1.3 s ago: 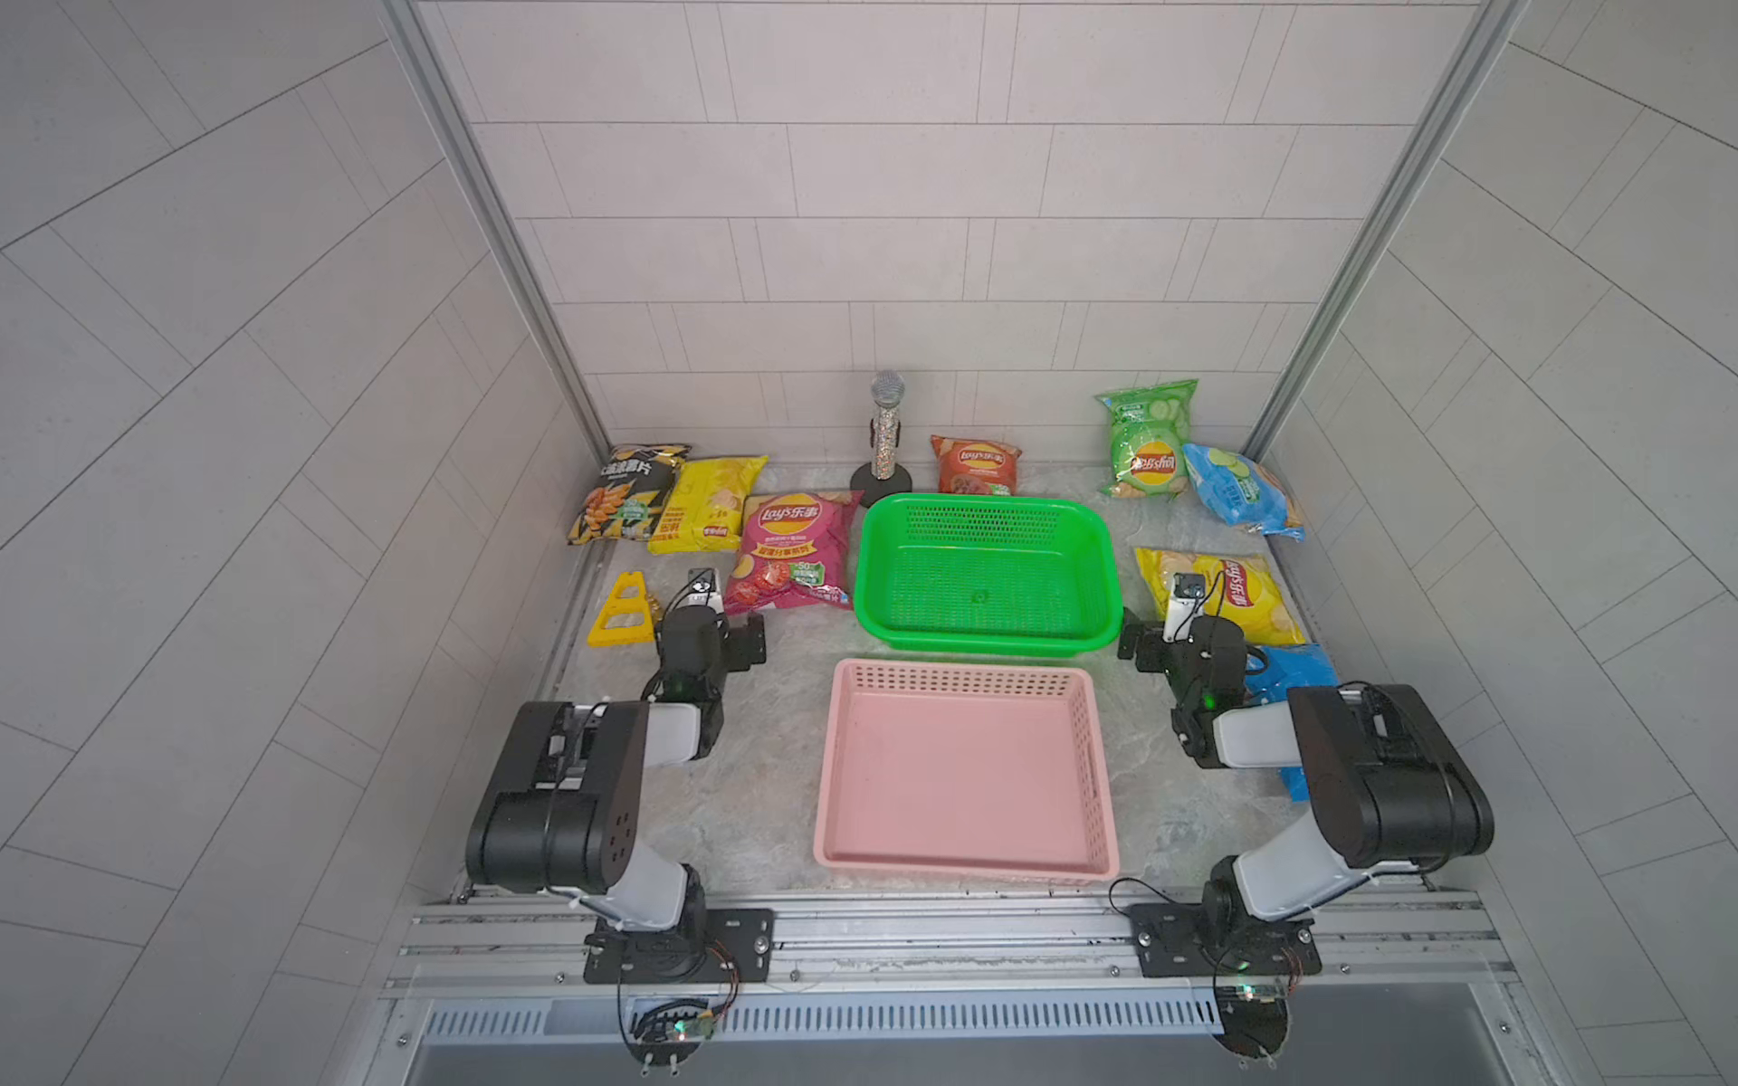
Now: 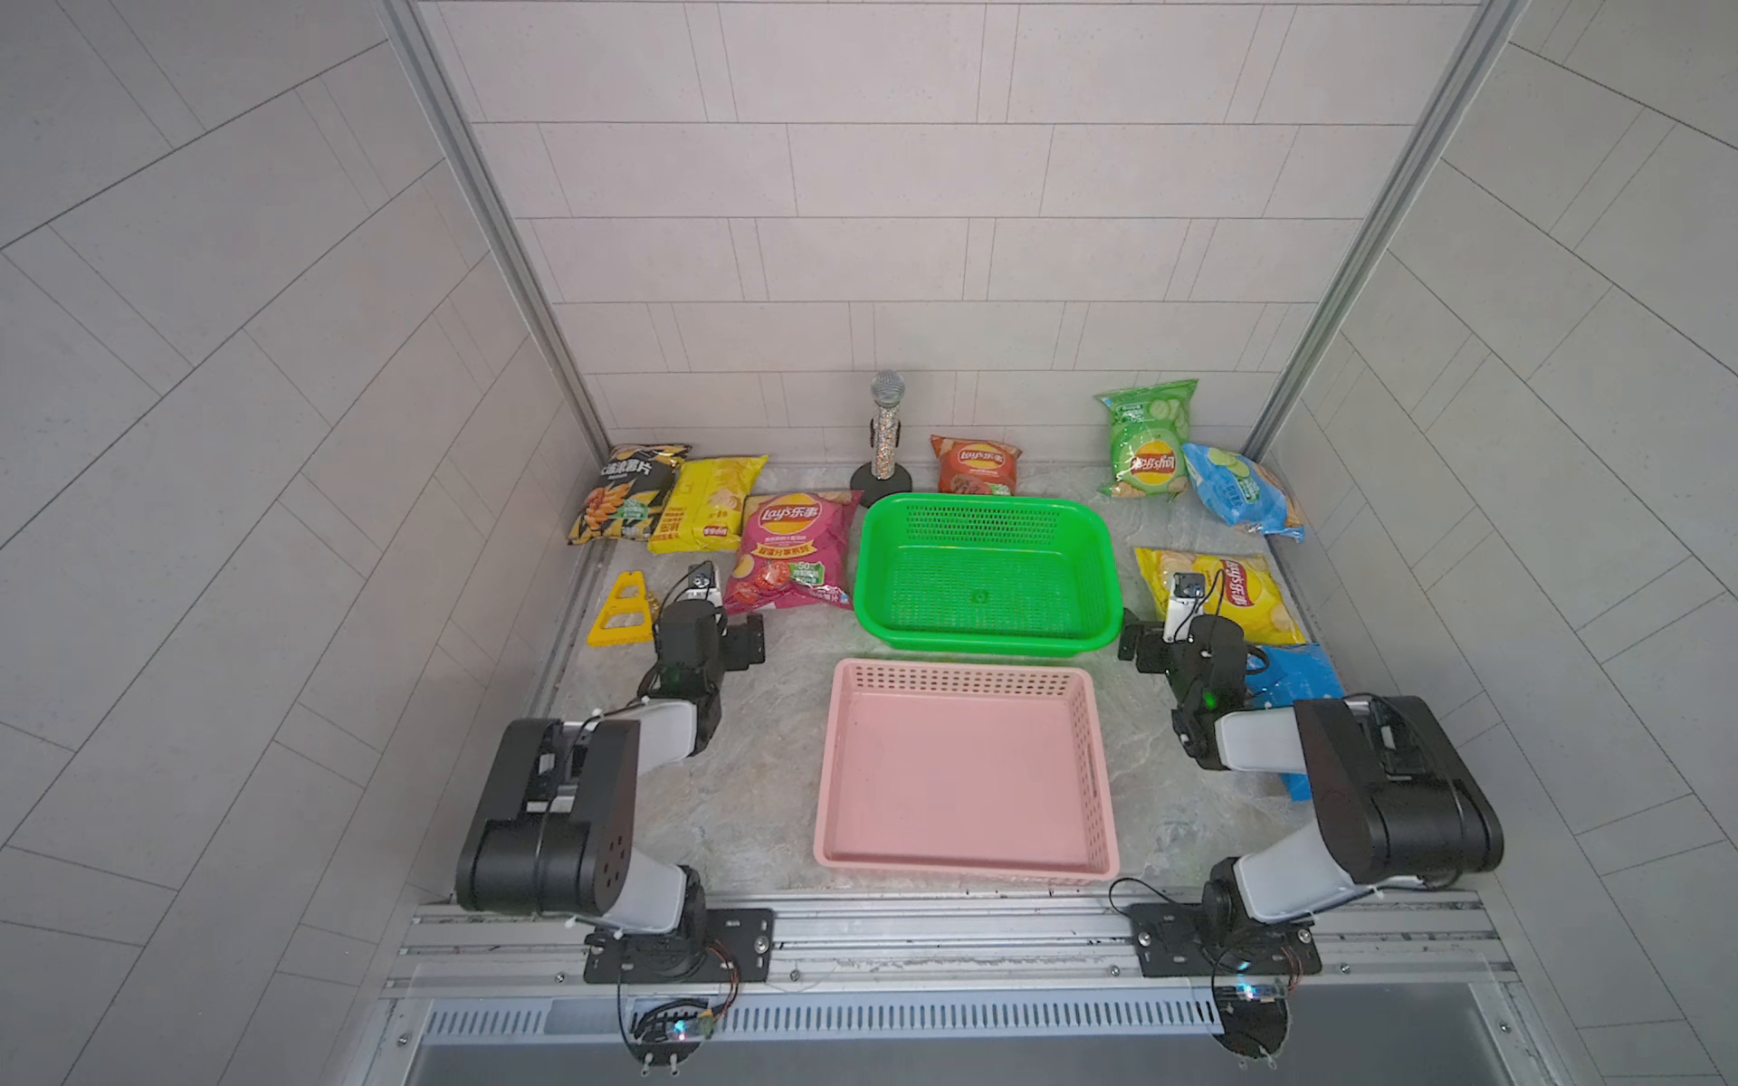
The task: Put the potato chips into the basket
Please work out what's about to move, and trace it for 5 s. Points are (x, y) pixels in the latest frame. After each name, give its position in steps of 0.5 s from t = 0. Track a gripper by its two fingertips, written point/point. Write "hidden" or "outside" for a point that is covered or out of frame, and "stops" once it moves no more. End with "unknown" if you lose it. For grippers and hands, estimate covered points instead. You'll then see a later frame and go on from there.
dark blue chip bag: (1298, 719) (1298, 719) (1298, 719) (1298, 719) (1298, 719) (1298, 719) (1298, 719) (1298, 719) (1289, 707) (1263, 673) (1216, 632)
right gripper: (1122, 652)/(1124, 616) (1113, 660)/(1116, 622) (1105, 668)/(1108, 627) (1097, 676)/(1100, 633) (1132, 667)/(1131, 627) (1168, 657)/(1162, 622) (1165, 654)/(1159, 626) (1169, 648)/(1166, 634) (1183, 635)/(1180, 624) (1207, 614)/(1206, 603) (1210, 580)/(1210, 570)

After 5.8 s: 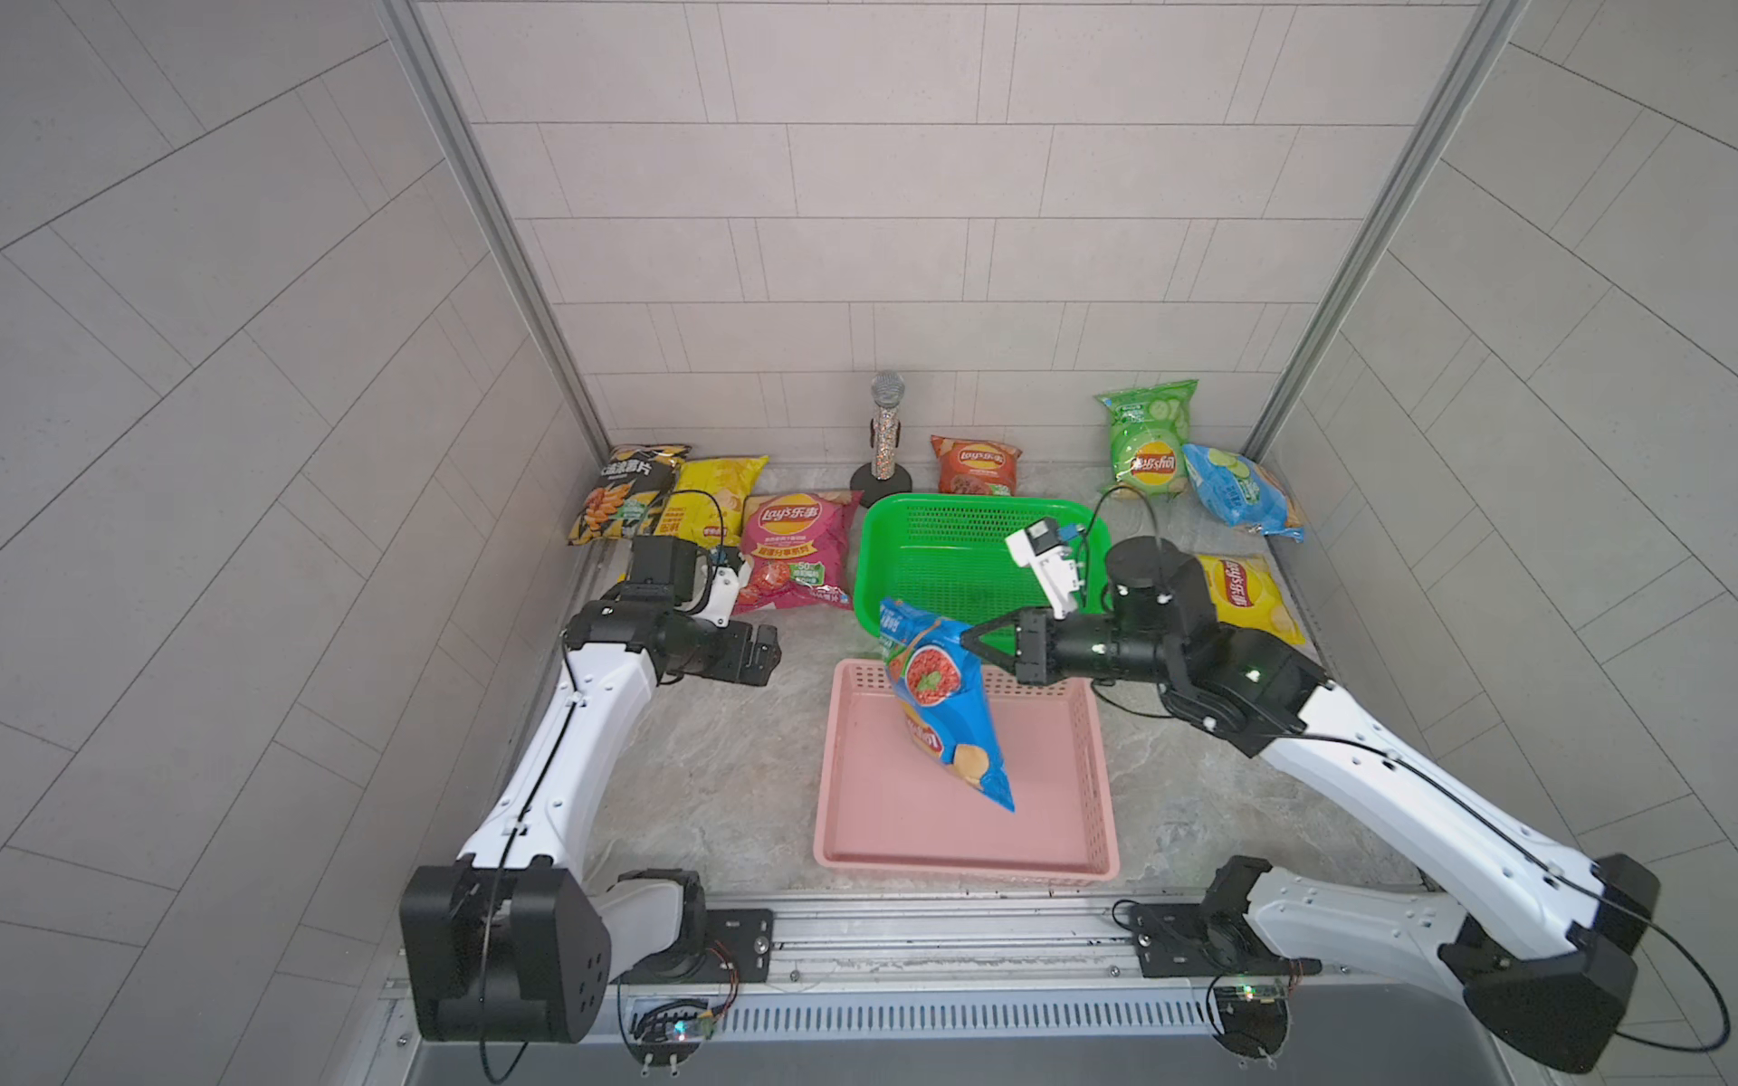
dark blue chip bag: (942, 700) (899, 768) (912, 763) (955, 755) (957, 762) (939, 779) (920, 779) stops
right gripper: (961, 643)/(961, 635) (896, 714)/(896, 706) (923, 687)/(923, 679) (968, 702)/(973, 683) (969, 754)/(980, 724) (944, 772)/(955, 741) (923, 775)/(936, 743) (925, 758)/(939, 727) (1008, 690)/(1022, 661) (1120, 626)/(1133, 596) (1136, 628)/(1144, 592)

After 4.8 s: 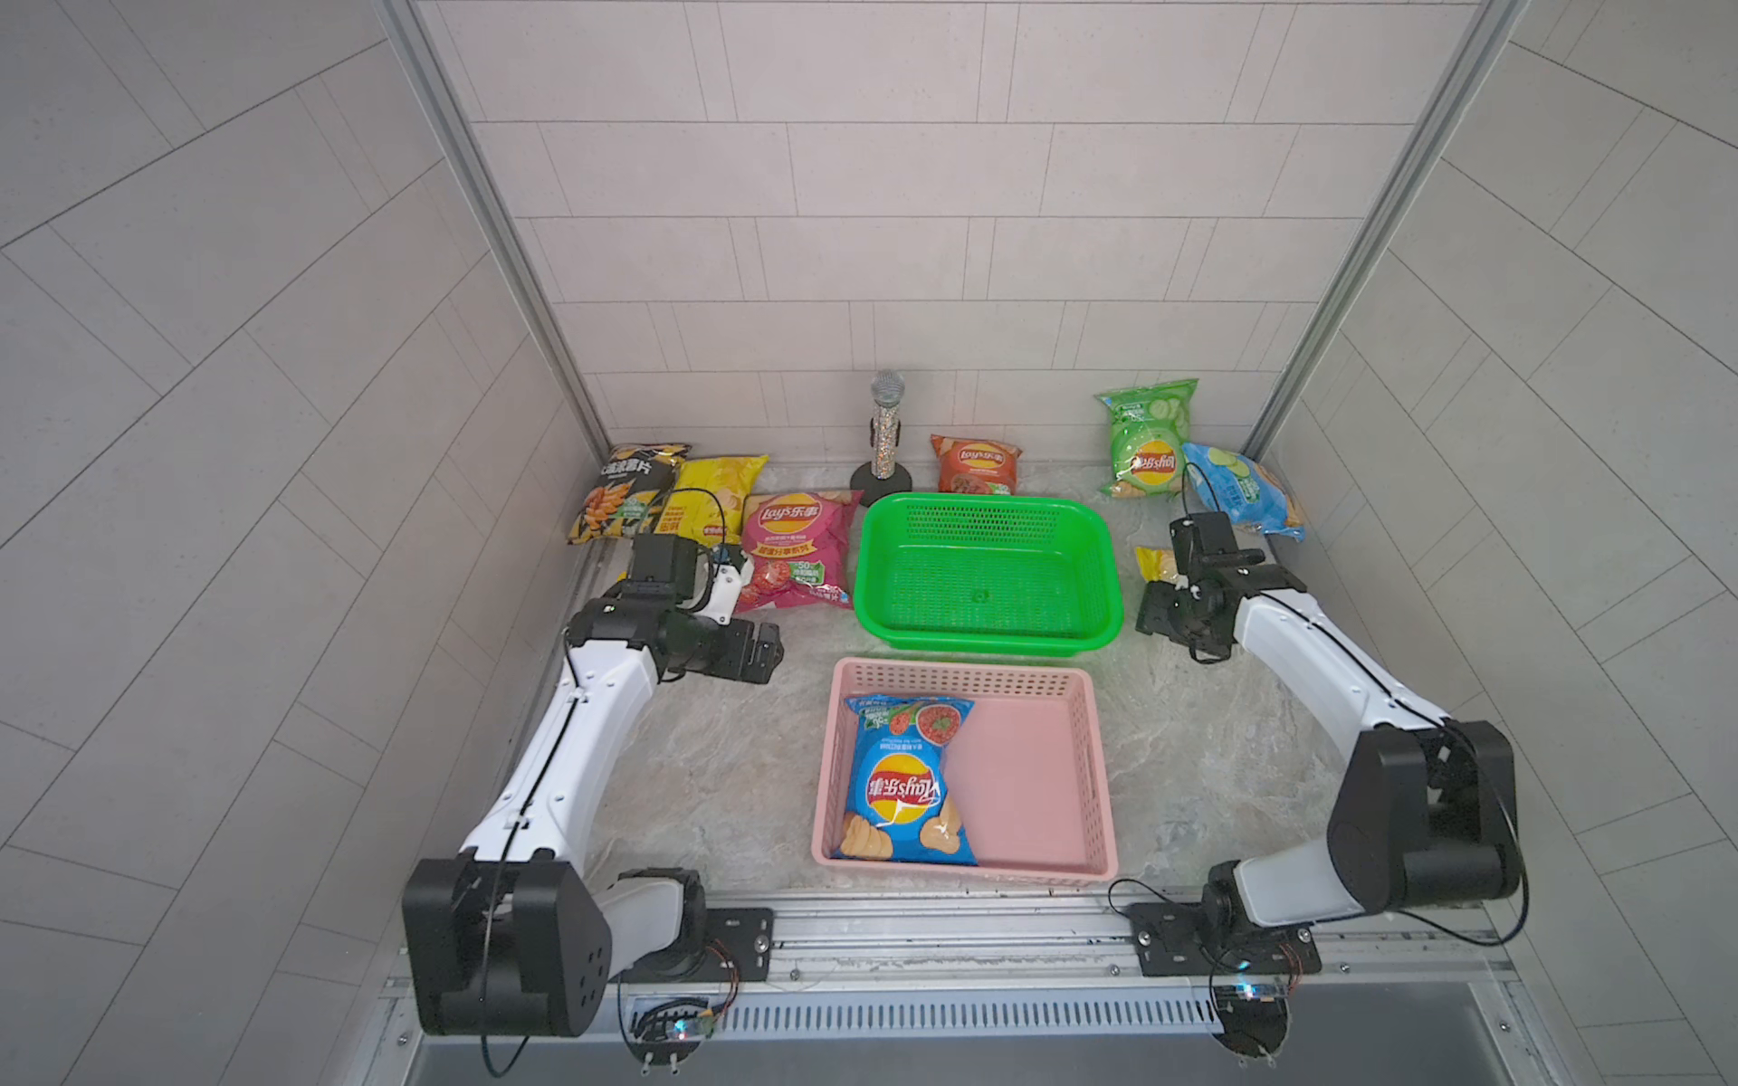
yellow chip bag: (1217, 597) (1217, 597) (1217, 597) (1221, 600) (1230, 581) (1168, 595) (1040, 654) (1029, 684) (1018, 714) (1011, 743) (1012, 770)
right gripper: (1138, 630)/(1146, 595) (1133, 625)/(1139, 587) (1135, 622)/(1138, 589) (1140, 617)/(1140, 603) (1177, 608)/(1179, 597) (1158, 628)/(1159, 617) (1068, 682)/(1066, 671) (1041, 713)/(1041, 701) (1014, 745)/(1015, 732) (992, 771)/(995, 756) (985, 779)/(990, 761)

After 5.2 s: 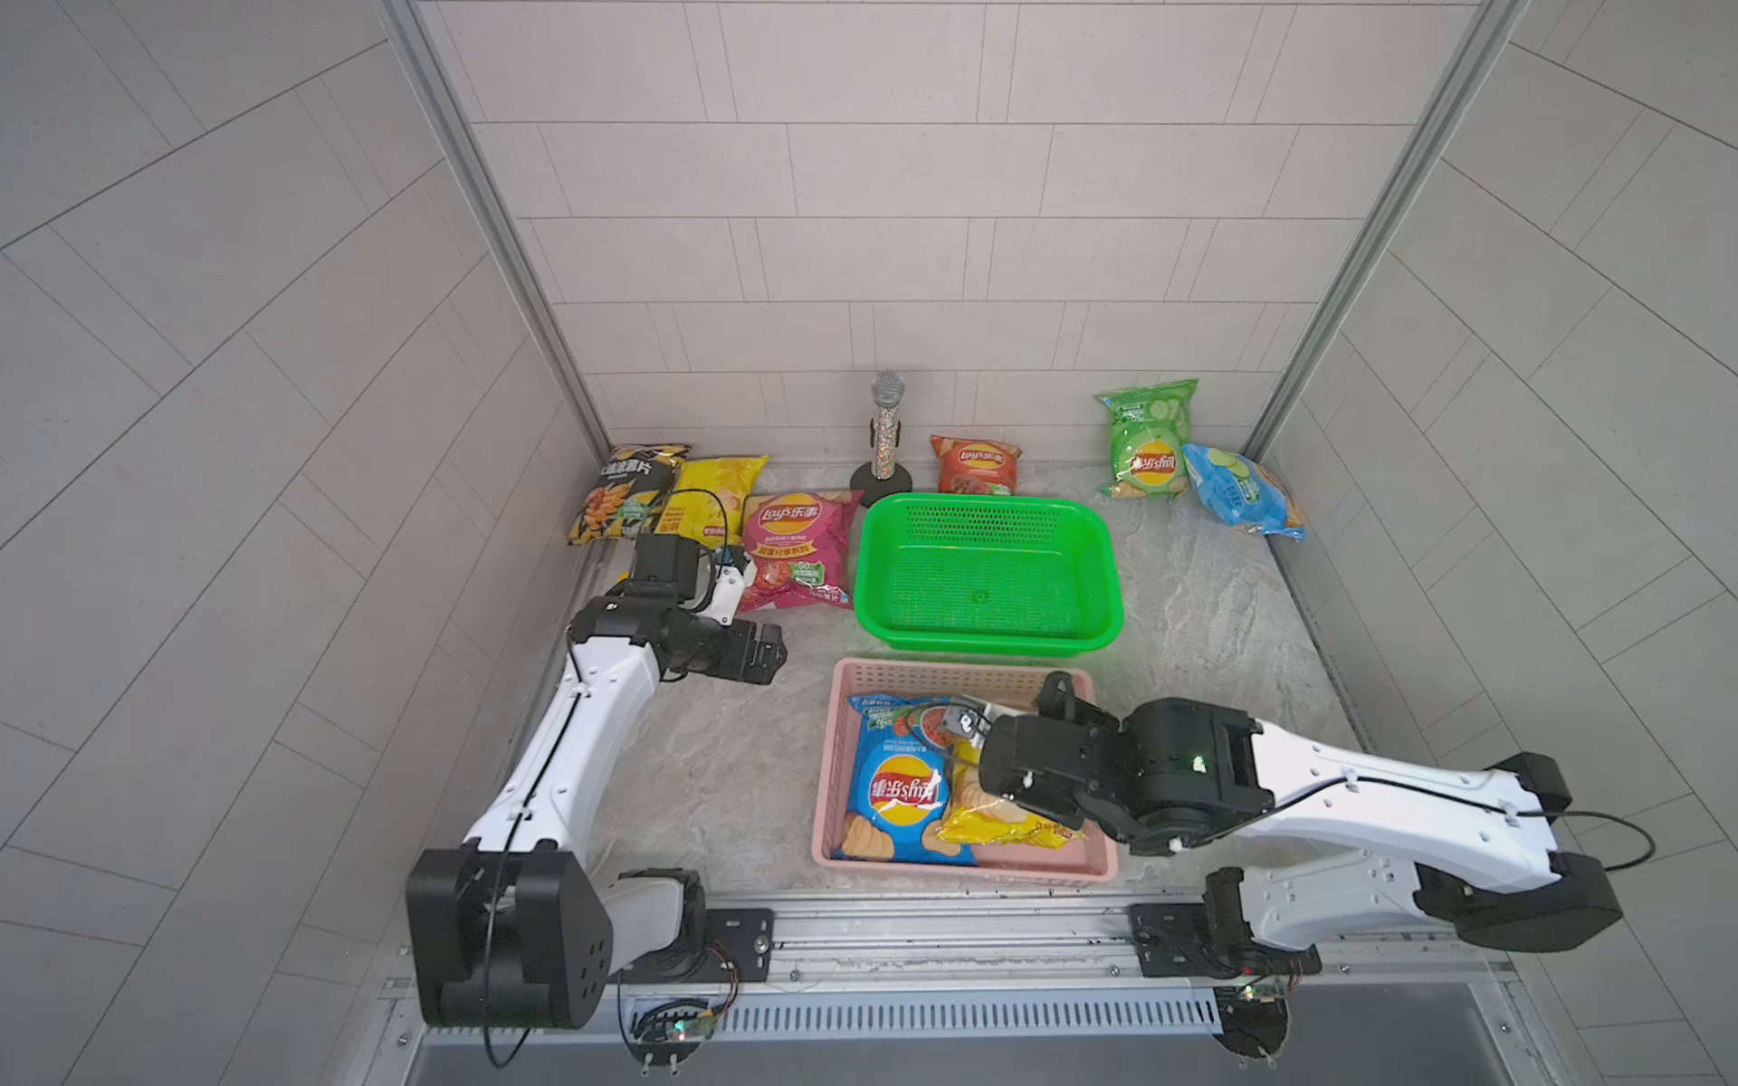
right gripper: (983, 782)/(988, 763) (944, 812)/(951, 791) (939, 825)/(947, 803) (962, 807)/(973, 785) (997, 827)/(1008, 805) (995, 803)/(1008, 783) (1088, 645)/(1102, 617) (1162, 551)/(1178, 521) (1191, 531)/(1205, 501) (1196, 519)/(1208, 490) (1197, 507)/(1207, 482)

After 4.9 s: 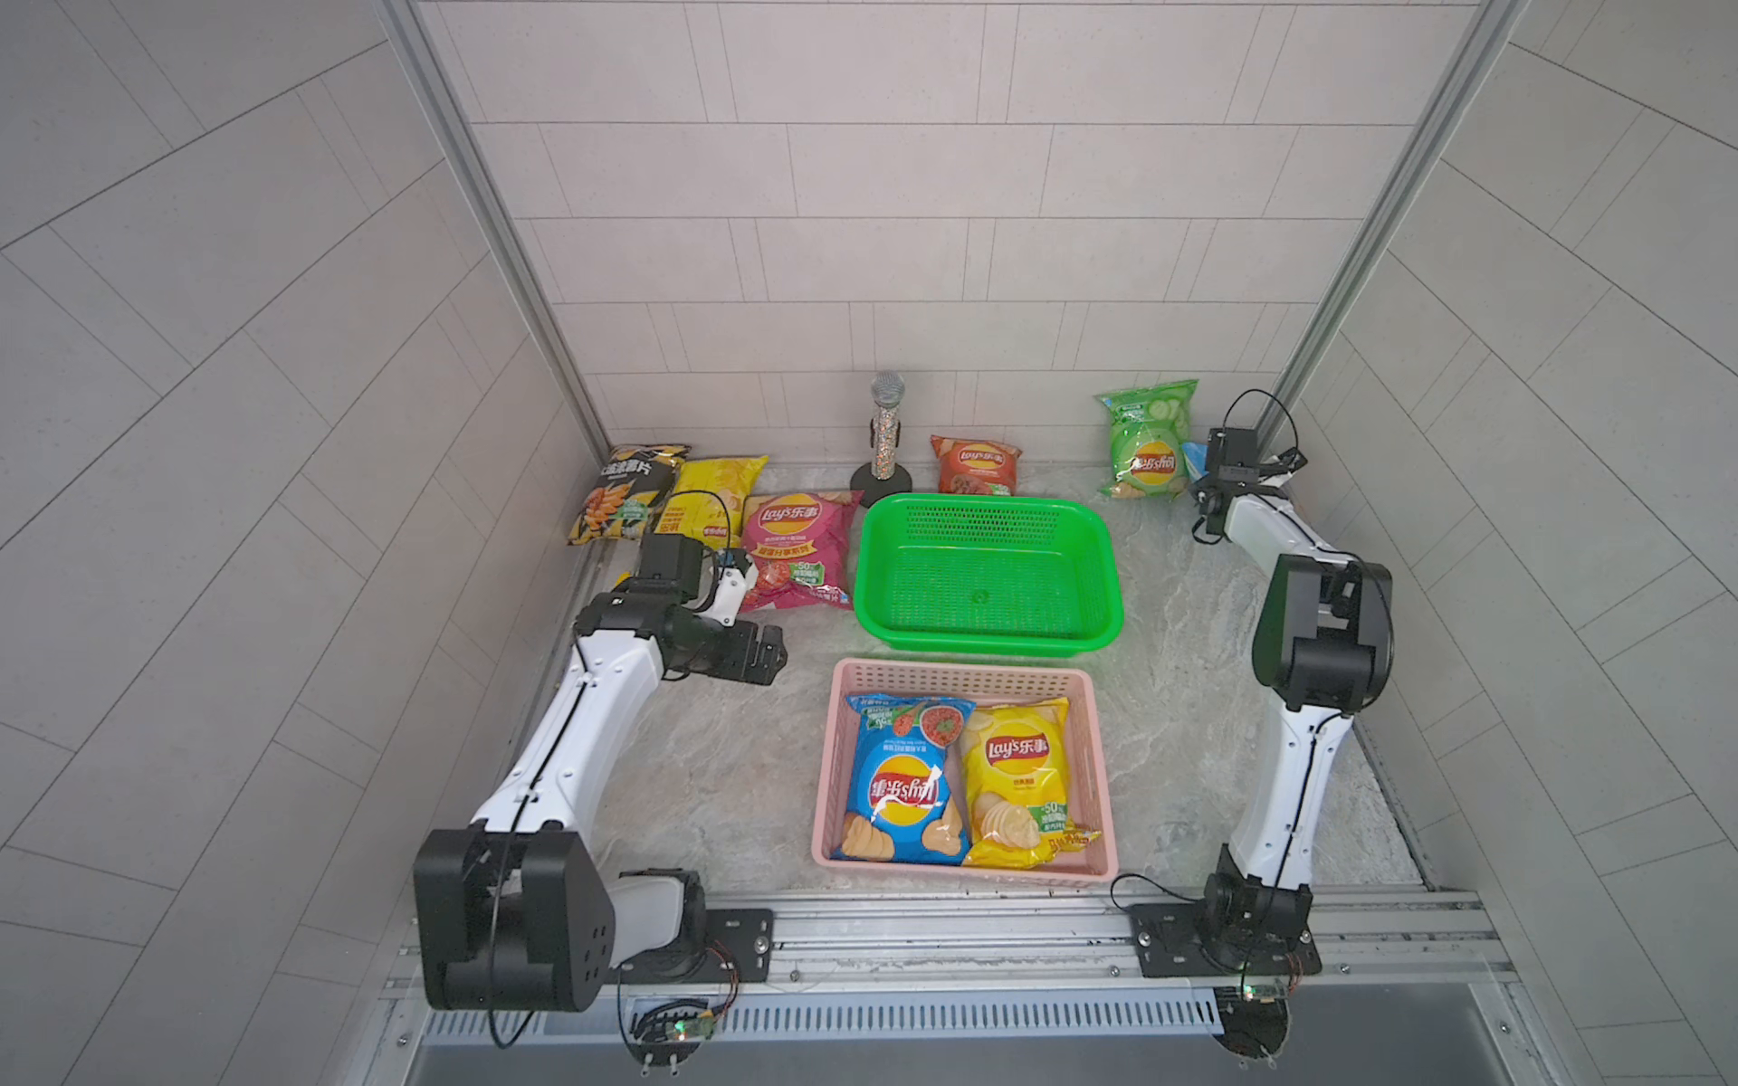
light blue chip bag: (1241, 489) (1241, 485) (1239, 493) (1228, 517) (1151, 532) (940, 633) (864, 706) (865, 714) (874, 726) (889, 739) (892, 742)
right gripper: (1198, 508)/(1208, 481) (1196, 502)/(1203, 486) (1198, 496)/(1204, 485) (1202, 491)/(1207, 480) (1140, 527)/(1143, 513) (978, 624)/(978, 616) (899, 690)/(899, 681) (896, 713)/(896, 705) (907, 752)/(911, 735) (921, 781)/(935, 749) (888, 746)/(911, 717)

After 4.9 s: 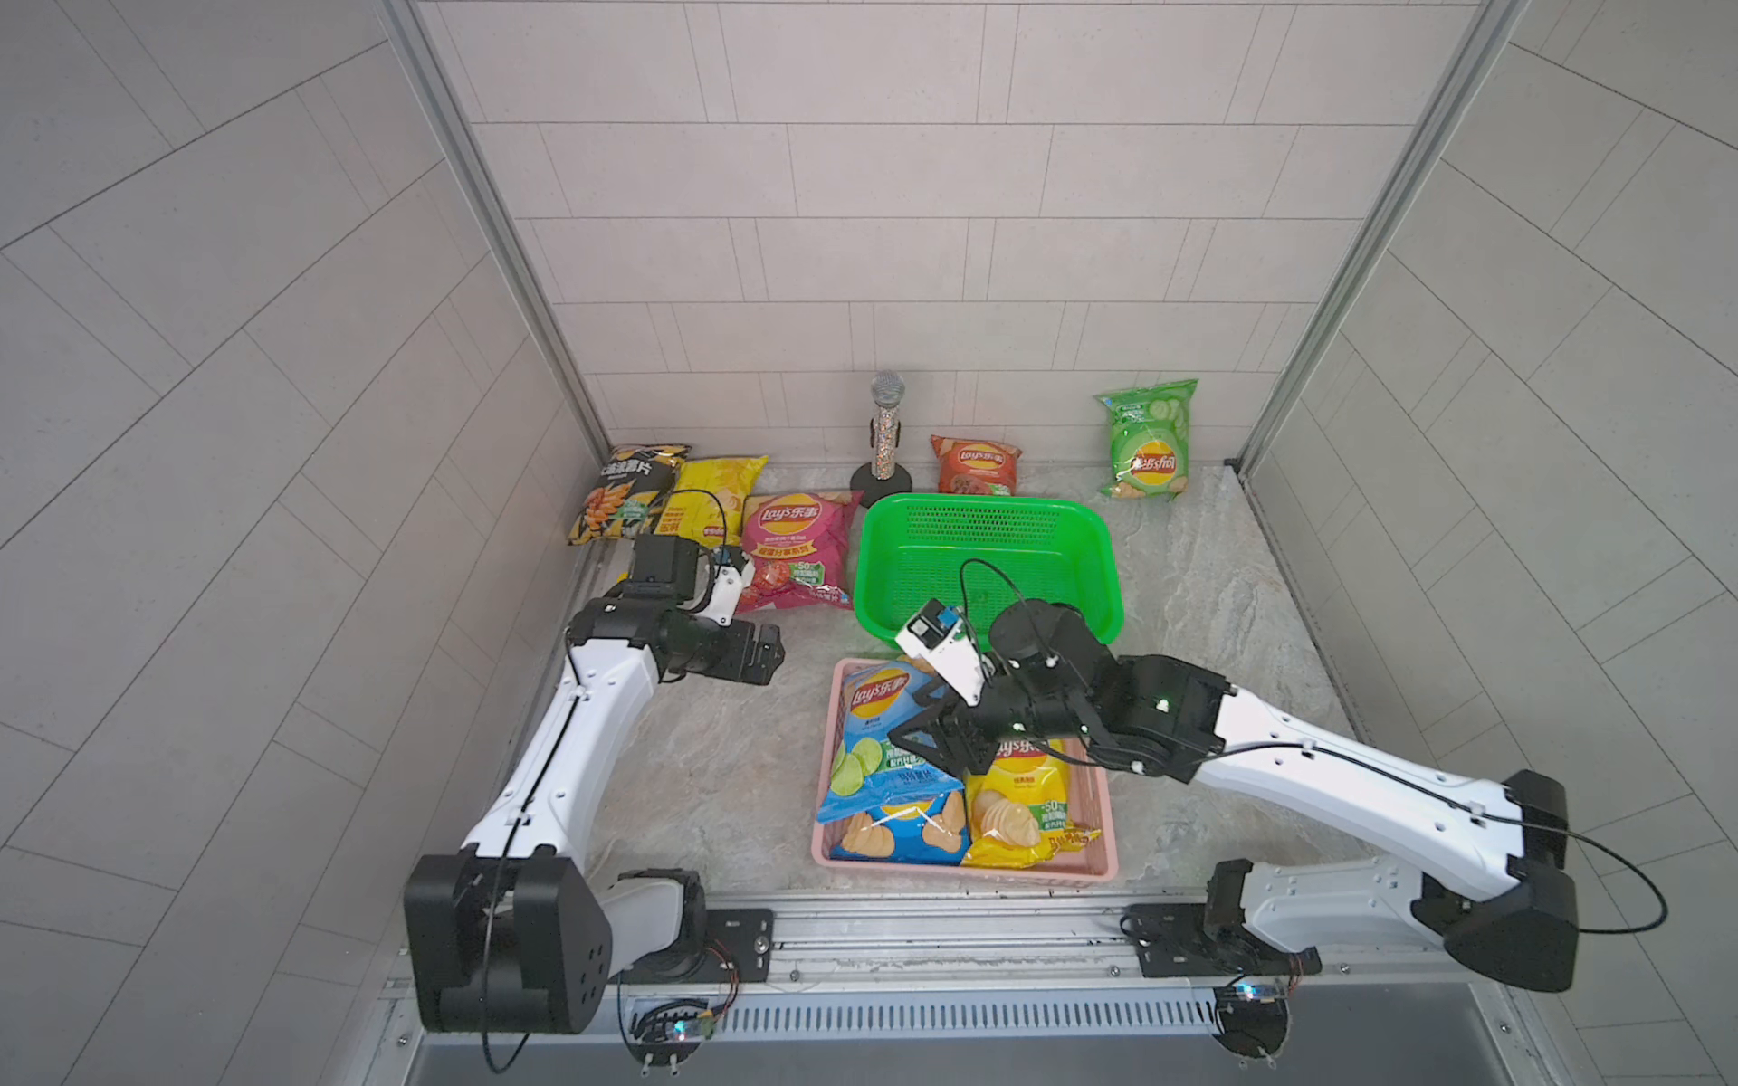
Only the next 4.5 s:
right gripper: (888, 738)/(912, 709) (886, 775)/(907, 749) (882, 788)/(901, 764) (897, 764)/(910, 738) (925, 725)/(928, 698) (953, 686)/(946, 657) (1036, 574)/(1036, 540) (1073, 480)/(1080, 446) (1081, 483)/(1086, 452) (1086, 493)/(1091, 467)

